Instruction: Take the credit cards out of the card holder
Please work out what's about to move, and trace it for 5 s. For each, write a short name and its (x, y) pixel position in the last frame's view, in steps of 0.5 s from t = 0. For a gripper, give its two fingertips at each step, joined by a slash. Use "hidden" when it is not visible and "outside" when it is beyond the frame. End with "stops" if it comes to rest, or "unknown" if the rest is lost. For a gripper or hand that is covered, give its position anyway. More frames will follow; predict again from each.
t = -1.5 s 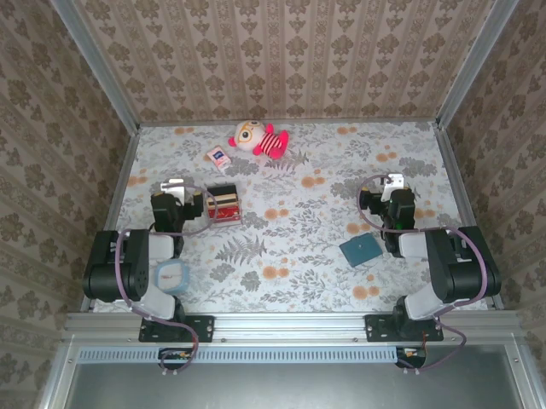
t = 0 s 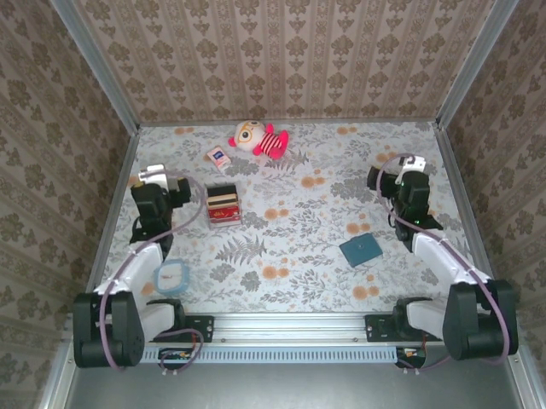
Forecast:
teal card holder: (361, 250) (361, 250) (360, 250) (346, 241) (319, 223) (318, 222) (318, 222) (316, 225) (311, 229) (307, 232) (304, 231)
robot's left gripper: (148, 182)/(180, 176) (158, 192)/(187, 181) (181, 198)/(207, 189) (181, 198)/(207, 189) (182, 199)/(208, 190) (187, 196)/(213, 188) (204, 199)/(230, 192) (237, 205)/(262, 198) (270, 227)/(289, 220) (280, 233)/(292, 227) (290, 238)/(298, 233)
robot's right gripper: (378, 168)/(409, 174) (374, 179)/(398, 198) (350, 222)/(376, 238) (337, 239)/(364, 253) (301, 213)/(326, 224) (317, 192)/(342, 198) (324, 200)/(349, 202) (334, 218)/(358, 219) (317, 239)/(336, 242) (311, 227)/(322, 230) (306, 224)/(314, 227)

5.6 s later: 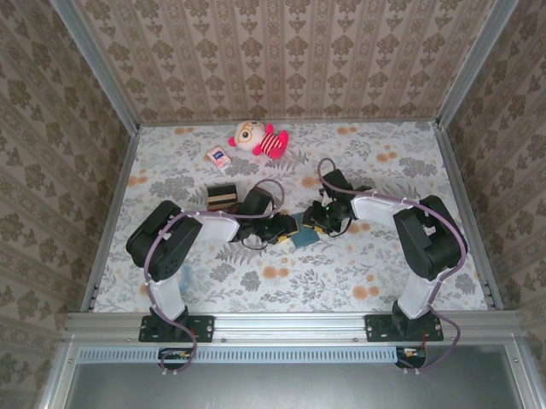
teal card holder: (303, 230) (303, 228) (303, 226) (302, 225) (303, 226) (303, 226) (302, 225) (302, 225) (302, 223) (302, 222) (295, 222)
robot's left gripper: (293, 235)/(300, 230) (295, 232)/(298, 230) (296, 226)/(297, 226) (298, 225)/(298, 225) (297, 226)/(298, 226) (297, 226)/(297, 225) (297, 225)/(297, 225) (297, 225)/(297, 225) (291, 229)/(299, 225) (263, 217)/(286, 208) (247, 211)/(271, 201)
robot's right gripper: (304, 224)/(312, 228) (305, 224)/(313, 228) (305, 220)/(315, 222) (300, 220)/(306, 221) (302, 223)/(310, 224) (321, 223)/(329, 224) (307, 221)/(319, 223) (312, 222)/(321, 222) (318, 222)/(319, 222) (313, 209)/(314, 209) (299, 207)/(300, 207)

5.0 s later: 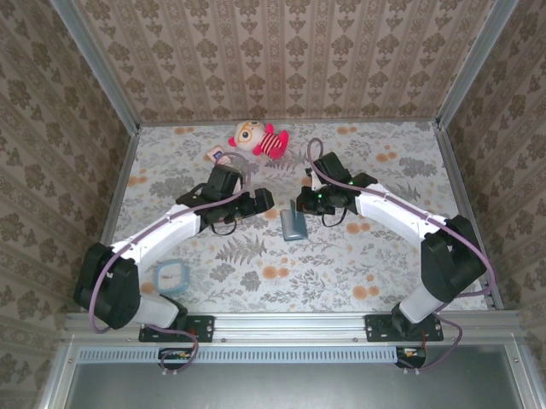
teal card holder: (294, 222) (296, 219) (299, 218) (300, 218) (301, 218) (302, 219) (306, 220) (308, 221) (307, 220) (307, 220) (302, 219)
robot's left gripper: (247, 211)/(271, 201) (257, 216)/(280, 207) (281, 223)/(293, 218) (286, 221)/(295, 218) (288, 223)/(296, 220) (289, 223)/(299, 219) (296, 224)/(306, 220) (302, 224)/(312, 220) (309, 221)/(318, 217) (311, 222)/(314, 220) (293, 225)/(294, 224)
robot's right gripper: (298, 207)/(299, 207) (319, 206)/(320, 206) (332, 214)/(333, 214) (331, 214)/(332, 214) (330, 217)/(331, 217) (330, 218)/(331, 218) (329, 220)/(329, 221) (328, 222)/(328, 222) (327, 223)/(328, 223) (323, 223)/(323, 223) (297, 226)/(299, 226)

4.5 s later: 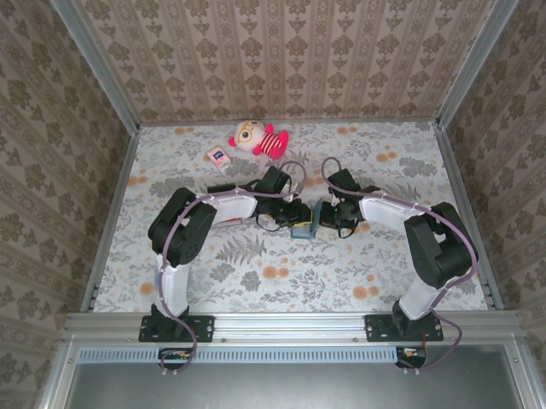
robot's left gripper: (311, 222)/(314, 220) (295, 224)/(296, 223) (286, 225)/(295, 222) (301, 219)/(309, 215) (309, 219)/(315, 216) (325, 220)/(330, 219) (324, 228)/(326, 227) (310, 219)/(320, 216) (296, 223)/(308, 219) (296, 227)/(306, 224) (302, 225)/(311, 222)
robot's right gripper: (324, 223)/(324, 223) (299, 225)/(301, 226) (297, 224)/(307, 227) (309, 211)/(321, 215) (317, 209)/(330, 213) (334, 202)/(347, 207) (334, 218)/(337, 219) (332, 225)/(334, 226) stops

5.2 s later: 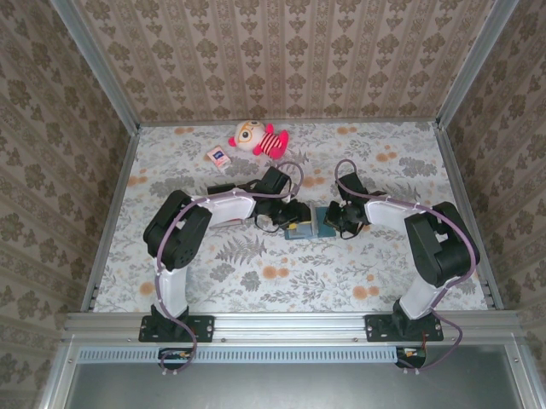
robot's left gripper: (304, 224)/(313, 220) (312, 221)/(320, 217) (322, 218)/(329, 215) (324, 226)/(328, 225) (323, 227)/(323, 227) (296, 214)/(308, 210) (287, 222)/(297, 218) stops
robot's right gripper: (327, 223)/(330, 225) (326, 223)/(329, 224) (332, 216)/(335, 218) (337, 215)/(340, 217) (330, 227)/(331, 227) stops

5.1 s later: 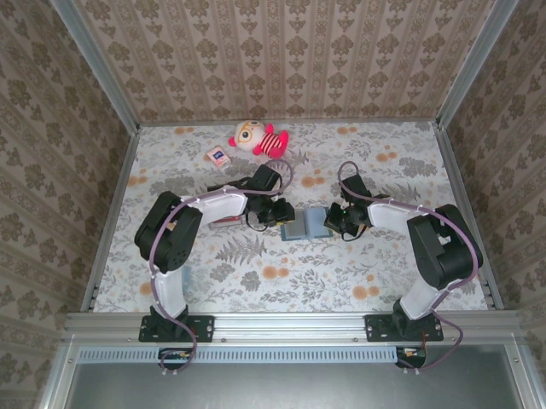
robot's left gripper: (289, 221)/(295, 219) (290, 224)/(297, 221) (294, 222)/(301, 219) (295, 222)/(302, 219) (295, 222)/(305, 218) (295, 222)/(309, 217) (297, 219)/(313, 217) (295, 218)/(312, 216) (285, 214)/(300, 214) (273, 216)/(287, 214) (264, 225)/(279, 221)
robot's right gripper: (327, 225)/(328, 226) (327, 225)/(328, 226) (327, 225)/(328, 226) (327, 225)/(328, 226) (327, 225)/(328, 226) (327, 225)/(327, 226) (327, 225)/(327, 226) (327, 225)/(328, 226) (327, 217)/(328, 218) (306, 211)/(311, 212) (300, 218)/(307, 220)

